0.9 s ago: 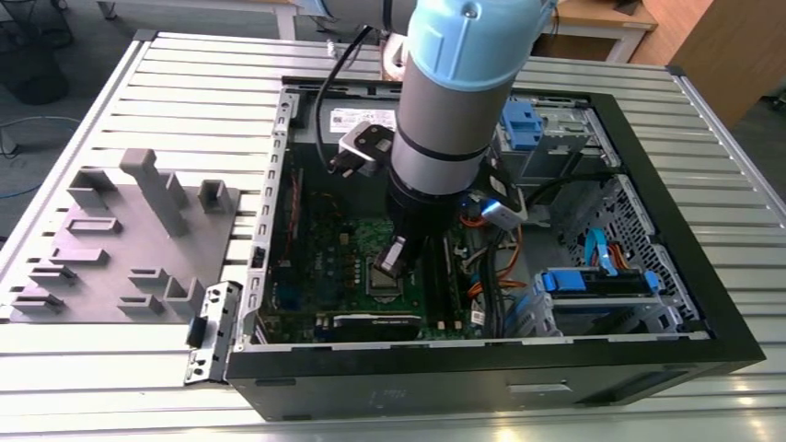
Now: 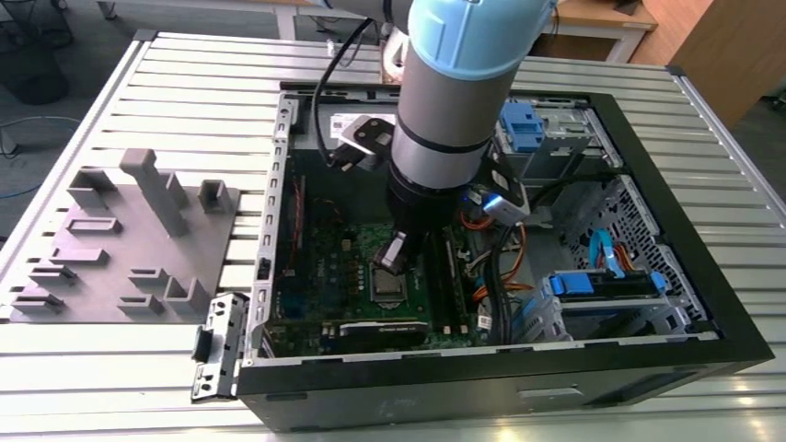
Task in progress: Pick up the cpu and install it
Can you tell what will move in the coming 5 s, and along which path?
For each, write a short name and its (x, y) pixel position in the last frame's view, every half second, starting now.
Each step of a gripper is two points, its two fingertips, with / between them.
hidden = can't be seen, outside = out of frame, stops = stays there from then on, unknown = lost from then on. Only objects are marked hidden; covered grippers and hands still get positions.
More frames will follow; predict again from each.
gripper: (410, 273)/(409, 273) (404, 271)/(404, 271) (403, 267)/(403, 267) (403, 264)/(403, 264) (404, 262)/(404, 262) (408, 260)/(408, 261) (413, 259)/(413, 260) stops

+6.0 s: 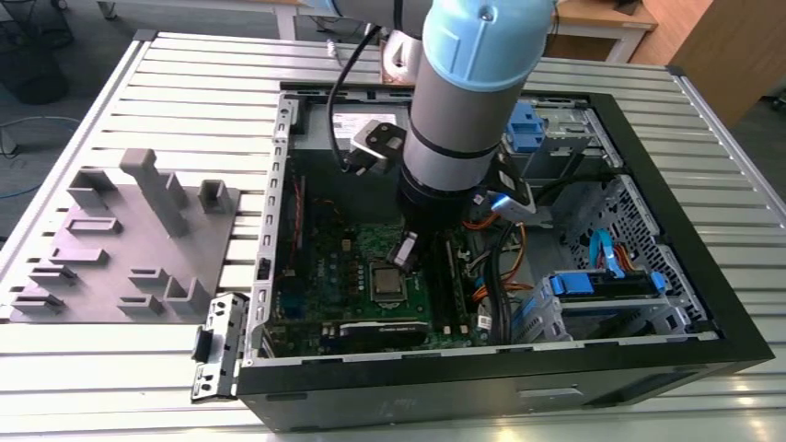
metal cpu socket lever: (404, 255) (405, 261) (405, 265) (405, 266) (405, 267) (405, 269) stops

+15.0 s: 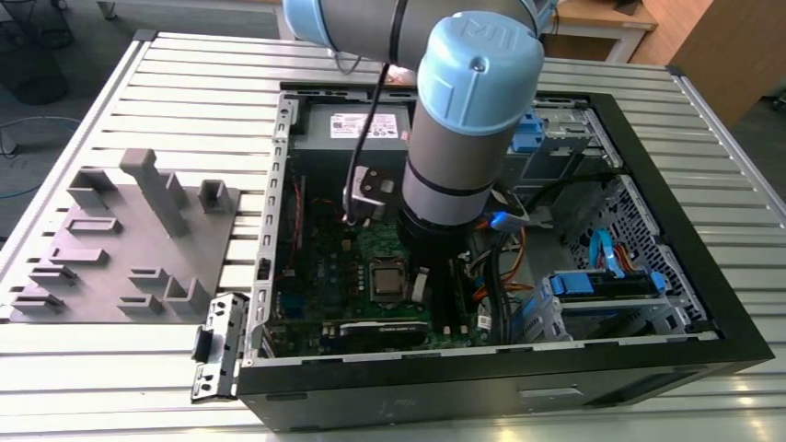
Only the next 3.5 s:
gripper: (421, 296)/(421, 296) (422, 293)/(422, 294) (423, 288)/(423, 289) (424, 285)/(424, 286) (420, 285)/(420, 286) (406, 282)/(406, 283) (407, 278)/(407, 279) (408, 269)/(408, 270)

